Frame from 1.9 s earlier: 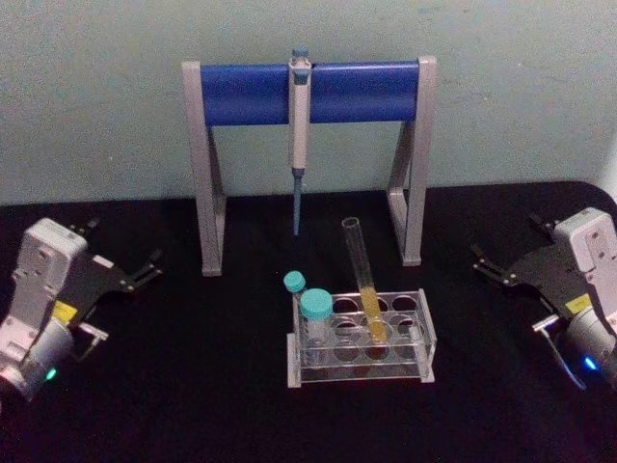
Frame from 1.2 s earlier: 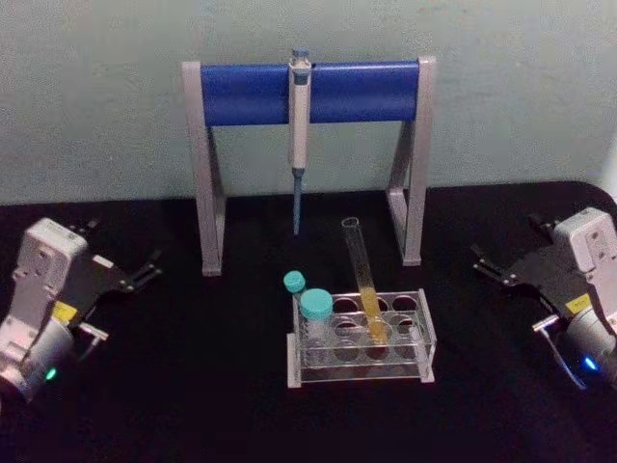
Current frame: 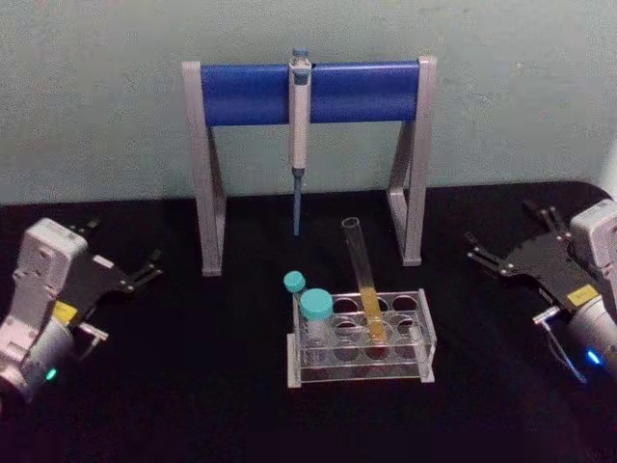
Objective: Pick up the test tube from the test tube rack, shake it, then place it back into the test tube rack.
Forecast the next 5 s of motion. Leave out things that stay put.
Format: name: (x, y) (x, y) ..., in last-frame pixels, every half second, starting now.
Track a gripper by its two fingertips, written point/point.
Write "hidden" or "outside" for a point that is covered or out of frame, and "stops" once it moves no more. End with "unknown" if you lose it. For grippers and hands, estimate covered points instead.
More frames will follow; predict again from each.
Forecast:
robot's right gripper: (472, 235)/(528, 203) (425, 227)/(477, 188) (374, 250)/(418, 205) (349, 262)/(387, 218) (341, 267)/(378, 225) (338, 268)/(374, 227) (338, 268)/(374, 227) (340, 264)/(371, 229) (350, 254)/(363, 239) stops

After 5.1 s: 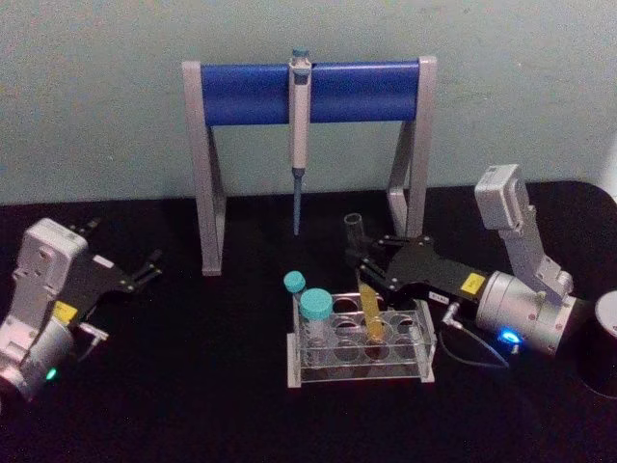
glass test tube with yellow liquid: (365, 278) (384, 245) (402, 212) (409, 209) (384, 211) (382, 242) (434, 231) (427, 192) (392, 195) (388, 229) (429, 229)
robot's right gripper: (352, 250)/(360, 239) (366, 215)/(375, 205) (397, 183)/(408, 173) (407, 180)/(418, 170) (382, 178)/(393, 168) (380, 210)/(388, 200) (425, 201)/(435, 190) (422, 162)/(433, 153) (389, 159)/(400, 150) (385, 194)/(393, 183) (420, 201)/(429, 188)

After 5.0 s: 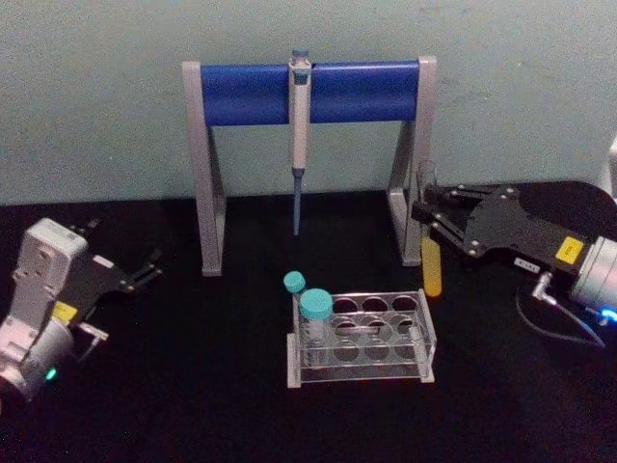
glass test tube with yellow liquid: (429, 229) (420, 191) (412, 211) (403, 231) (422, 215) (404, 204) (393, 219) (388, 234) (382, 249) (376, 257) (370, 268)
robot's right gripper: (420, 201)/(429, 188) (413, 166)/(425, 155) (378, 168)/(388, 157) (389, 202)/(396, 191) (414, 186)/(424, 174) (400, 170)/(410, 159) (391, 188)/(400, 177) (386, 207)/(394, 197) (378, 218)/(385, 208) (371, 226)/(379, 217) (363, 238)/(371, 229)

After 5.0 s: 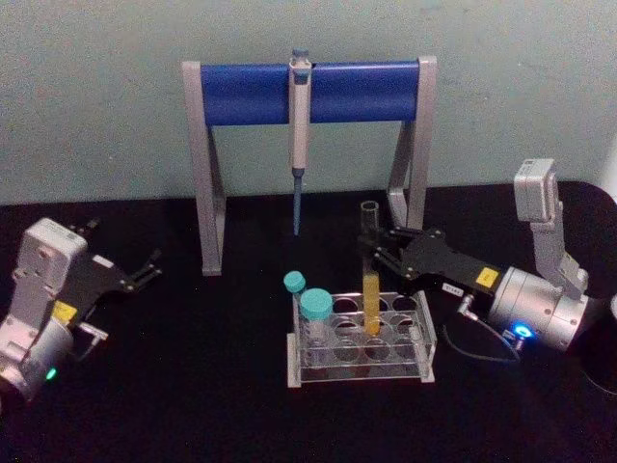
robot's right gripper: (363, 238)/(371, 229) (360, 244)/(368, 235) (359, 248)/(366, 239) (360, 249)/(367, 240) (357, 250)/(368, 238) (349, 258)/(374, 229) (346, 263)/(378, 226) (355, 245)/(390, 206) (406, 204)/(455, 171) (444, 245)/(496, 224) (445, 259)/(496, 240)

